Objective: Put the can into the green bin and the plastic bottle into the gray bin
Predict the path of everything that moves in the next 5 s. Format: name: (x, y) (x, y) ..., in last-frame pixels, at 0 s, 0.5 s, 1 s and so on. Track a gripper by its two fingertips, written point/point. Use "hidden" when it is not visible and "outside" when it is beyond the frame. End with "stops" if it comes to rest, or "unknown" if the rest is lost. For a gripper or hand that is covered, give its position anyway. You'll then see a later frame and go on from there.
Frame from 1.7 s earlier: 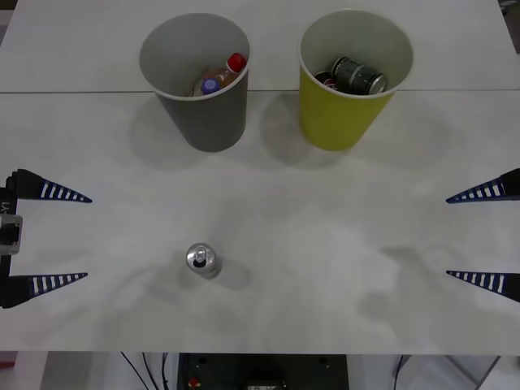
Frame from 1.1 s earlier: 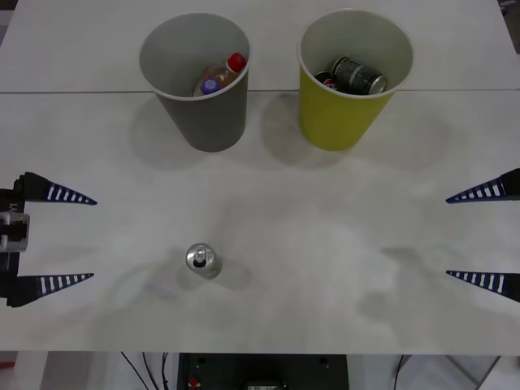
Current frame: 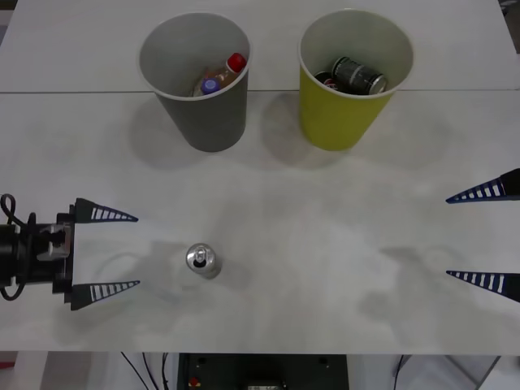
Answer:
black drink can with silver top: (203, 261) (203, 261) (203, 261) (203, 261) (203, 261) (205, 258) (206, 254) (196, 236) (185, 218) (177, 197) (218, 136)
left gripper: (139, 219)/(141, 282) (159, 227)/(163, 287) (180, 234)/(185, 292) (199, 230)/(208, 287) (214, 227)/(227, 282) (214, 232)/(225, 271) (215, 238)/(224, 261) (205, 218)/(215, 242) (194, 197)/(206, 223) (186, 174)/(200, 201) (227, 115)/(242, 141)

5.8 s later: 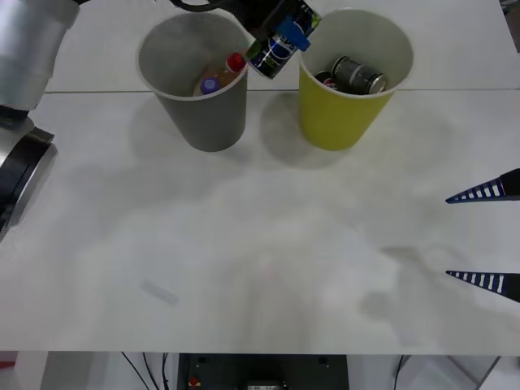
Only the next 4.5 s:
black drink can with silver top: (283, 40) (341, 22) (365, 28) (363, 48) (358, 71) stops
left gripper: (293, 19)/(310, 45) (353, 1)/(370, 22) (379, 6)/(395, 25) (366, 4)/(371, 28) (347, 0)/(341, 31) (274, 23)/(275, 65) (193, 49)/(205, 105) (136, 88)/(148, 156) (117, 139)/(117, 215) (108, 179)/(103, 257)

